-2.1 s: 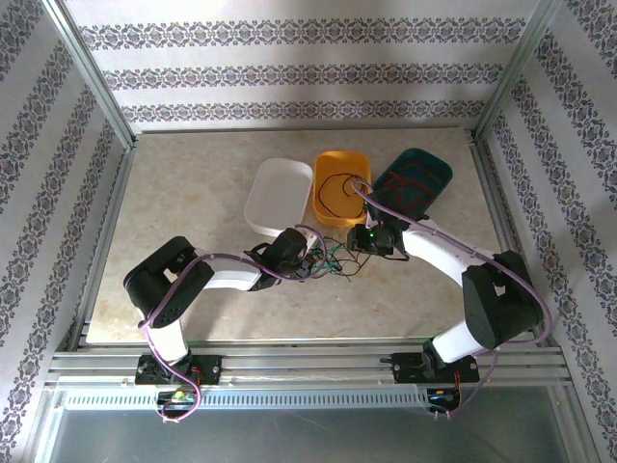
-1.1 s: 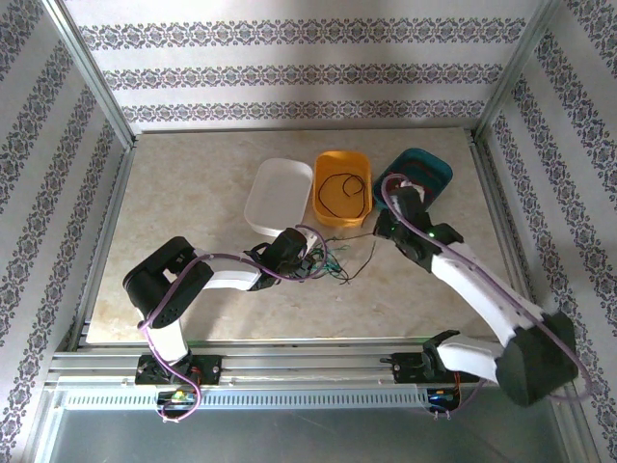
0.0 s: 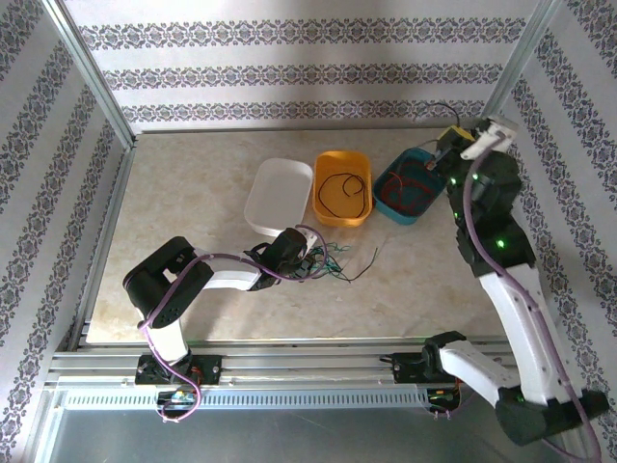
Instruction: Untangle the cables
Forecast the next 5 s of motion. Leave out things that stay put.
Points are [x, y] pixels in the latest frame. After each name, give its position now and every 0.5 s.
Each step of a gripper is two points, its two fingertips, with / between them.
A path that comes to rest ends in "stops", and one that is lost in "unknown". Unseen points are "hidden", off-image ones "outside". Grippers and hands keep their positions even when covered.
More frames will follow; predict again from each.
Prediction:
black cable: [416, 159] [356, 166] [348, 178] [341, 189] stops
black cable: [349, 270] [349, 270] [349, 270] [349, 270] [349, 270] [347, 270] [344, 270] [350, 267] [374, 247] [404, 219] [392, 197]
robot's right gripper: [451, 129]/[451, 130] [392, 123]/[392, 123] [352, 174]/[353, 174] [343, 170]/[345, 170] [352, 156]/[370, 160] [334, 240]/[347, 240] [326, 273]/[338, 271] [337, 270]/[337, 270] [385, 234]/[386, 234] [434, 226]/[434, 226] [428, 186]/[428, 186]

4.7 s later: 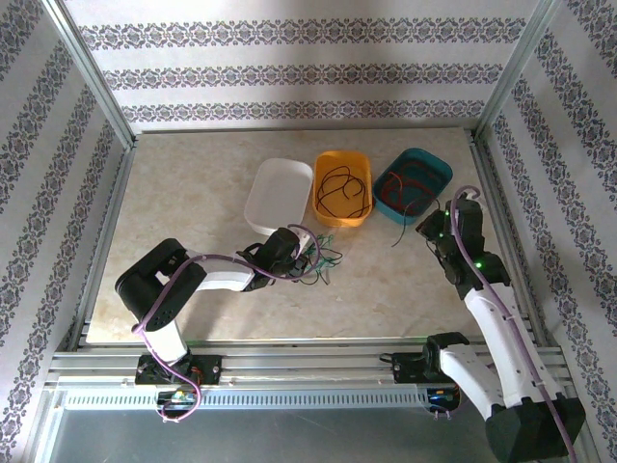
black cable: [413, 212] [378, 186] [346, 163] [338, 180] [338, 182] [340, 188] stops
long black cable: [319, 266] [319, 266] [319, 266] [319, 266] [319, 266] [319, 266] [319, 267] [319, 266] [325, 259] [331, 253] [342, 249]
long green cable: [320, 258] [320, 258] [320, 258] [320, 258] [320, 258] [321, 259] [321, 260] [318, 259] [313, 256] [308, 252] [300, 250]
kinked green cable: [325, 262] [325, 262] [325, 262] [325, 262] [325, 262] [325, 263] [325, 264] [322, 263] [321, 259] [319, 254] [311, 251]
coiled green cable: [321, 245] [321, 245] [321, 245] [321, 245] [321, 245] [321, 245] [322, 245] [319, 245] [313, 243] [308, 240] [302, 239]
robot's left gripper: [301, 258]/[301, 258] [301, 258]/[301, 258] [301, 258]/[301, 258] [301, 258]/[301, 258] [301, 258]/[301, 258] [301, 258]/[301, 258] [304, 255]/[304, 255] [304, 255]/[304, 255] [304, 255]/[304, 255] [288, 252]/[288, 252] [252, 242]/[252, 242]
robot's right gripper: [434, 217]/[434, 217] [411, 169]/[411, 169] [365, 152]/[365, 152] [343, 168]/[343, 168] [337, 169]/[337, 169] [344, 156]/[354, 167] [335, 220]/[348, 223] [325, 254]/[334, 254] [325, 253]/[328, 253] [364, 241]/[364, 241] [397, 250]/[397, 250]

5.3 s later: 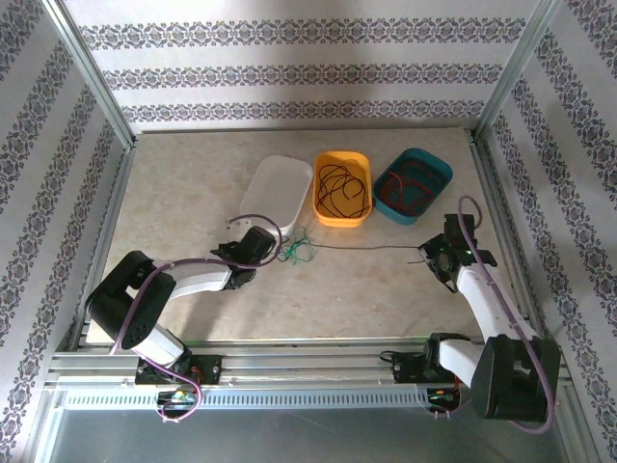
long black cable: [357, 248] [381, 258] [399, 255] [386, 191] [359, 137] [345, 164] [341, 187] stops
long green cable: [289, 252] [271, 253] [221, 235] [213, 227] [218, 226] [219, 226] [221, 226] [228, 233] [238, 242] [280, 259] [292, 266]
kinked green cable: [298, 252] [280, 254] [225, 236] [215, 229] [220, 229] [220, 229] [223, 229] [231, 236] [243, 245] [288, 263] [303, 269]
coiled green cable: [297, 242] [289, 251] [306, 236] [311, 231] stops
robot's left gripper: [237, 244]/[237, 244] [210, 248]/[210, 248] [187, 256]/[187, 256] [208, 246]/[208, 246] [210, 244]/[210, 244] [210, 244]/[210, 244] [214, 246]/[214, 246] [214, 244]/[214, 244] [219, 244]/[219, 244] [258, 251]/[258, 251] [272, 257]/[272, 257]
robot's right gripper: [429, 256]/[430, 256] [478, 271]/[478, 271] [498, 259]/[498, 259] [417, 169]/[417, 169] [400, 74]/[400, 74] [370, 128]/[370, 128] [358, 176]/[359, 176] [368, 174]/[368, 174] [352, 177]/[368, 180] [328, 195]/[343, 196] [296, 256]/[309, 253]

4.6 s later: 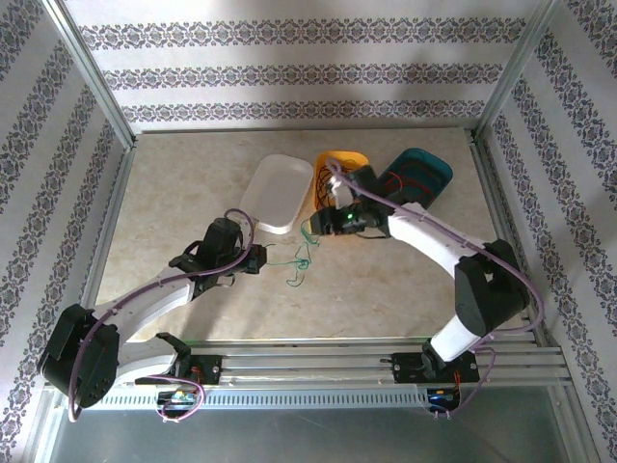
orange plastic tray: [342, 188] [342, 188] [342, 188] [342, 188] [342, 189] [346, 193] [347, 200] stops
black cable: [342, 189] [342, 189] [342, 189] [342, 189] [342, 192] [344, 197] [345, 203] stops
black cable: [340, 191] [340, 191] [340, 191] [340, 191] [341, 194] [343, 198] [343, 204] stops
long black cable: [340, 190] [340, 190] [340, 190] [340, 190] [341, 193] [343, 197] [343, 202] stops
long green cable: [290, 263] [292, 267] [294, 267] [289, 257] [307, 251] [316, 250] [312, 254] [310, 262] [304, 270] [300, 272] [298, 269]
kinked green cable: [300, 267] [303, 269] [307, 275] [310, 267] [328, 258] [337, 256] [333, 260] [327, 264] [322, 269] stops
robot's left gripper: [265, 254]/[265, 254] [273, 256]/[273, 256] [269, 251]/[269, 251] [262, 245]/[262, 245] [231, 235]/[231, 235] [243, 242]/[251, 243] [261, 245]/[281, 250] [278, 243]/[293, 248] [290, 244]/[290, 245] stops
robot's right gripper: [311, 227]/[325, 226] [301, 258]/[315, 254] [314, 264]/[328, 260] [327, 260]/[327, 260] [353, 251]/[353, 251] [357, 253]/[357, 253] [349, 245]/[349, 245] [344, 252]/[344, 252] [336, 260]/[349, 262] [323, 273]/[334, 270] [321, 274]/[323, 273]

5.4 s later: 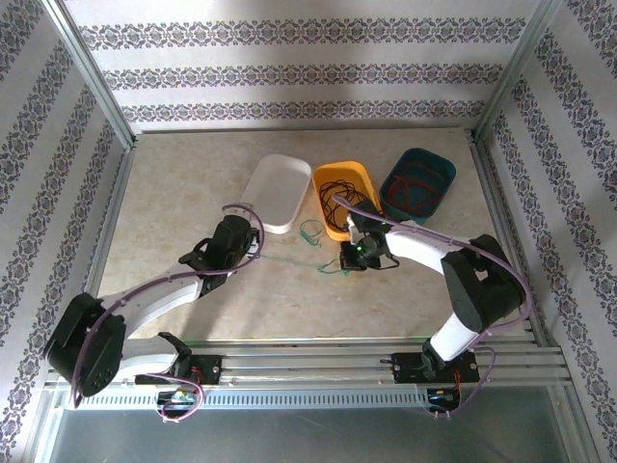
long green cable: [292, 261] [297, 256] [285, 228] [274, 203] [272, 199] [267, 197] [268, 203] [266, 216] [270, 212] [287, 190] [285, 187]
kinked green cable: [335, 267] [366, 262] [370, 262] [374, 262] [341, 269] [334, 270] stops
robot's left gripper: [249, 229]/[250, 229] [226, 212]/[227, 212] [195, 171]/[196, 171] [204, 162]/[205, 162] [220, 166]/[221, 166] [223, 170]/[224, 170] [227, 171]/[227, 171] [236, 178]/[236, 178] [250, 152]/[251, 151] [250, 173]/[264, 159] [245, 182]/[261, 173]
robot's right gripper: [344, 267]/[344, 267] [371, 272]/[371, 272] [378, 271]/[379, 271] [376, 270]/[376, 270] [343, 248]/[359, 253] [308, 206]/[319, 213] [293, 188]/[298, 194] [289, 201]/[289, 201] [282, 240]/[283, 240] [303, 217]/[303, 217] [306, 211]/[306, 211]

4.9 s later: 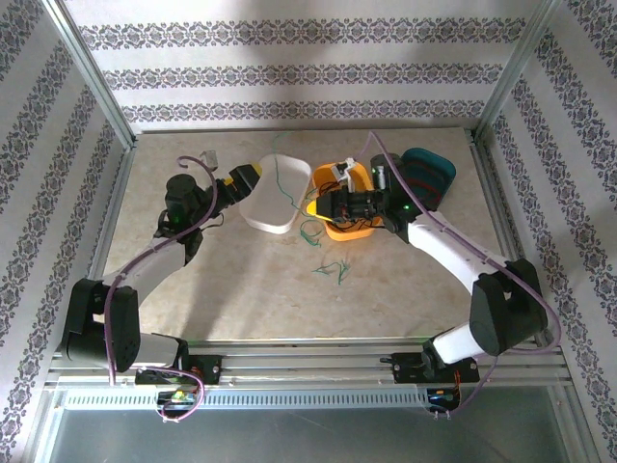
long green cable: [287, 187] [278, 187] [281, 176] [278, 178] [275, 181] [269, 186] [261, 196] [270, 203] [278, 191] [276, 187] [275, 194]
robot's left gripper: [244, 178]/[259, 169] [213, 204]/[237, 187] [225, 216]/[246, 203] [250, 214]/[268, 204] [249, 221]/[268, 211] [235, 185]/[253, 174] [243, 171]/[252, 168] [279, 188]/[279, 188] [283, 210]/[296, 216] [201, 201]/[233, 191] [185, 209]/[215, 194]
robot's right gripper: [308, 210]/[308, 210] [290, 202]/[290, 202] [285, 191]/[285, 191] [289, 187]/[289, 187] [290, 201]/[290, 201] [293, 206]/[293, 206] [288, 218]/[288, 218] [287, 220]/[287, 220] [296, 201]/[296, 201] [291, 187]/[291, 187] [289, 188]/[289, 188]

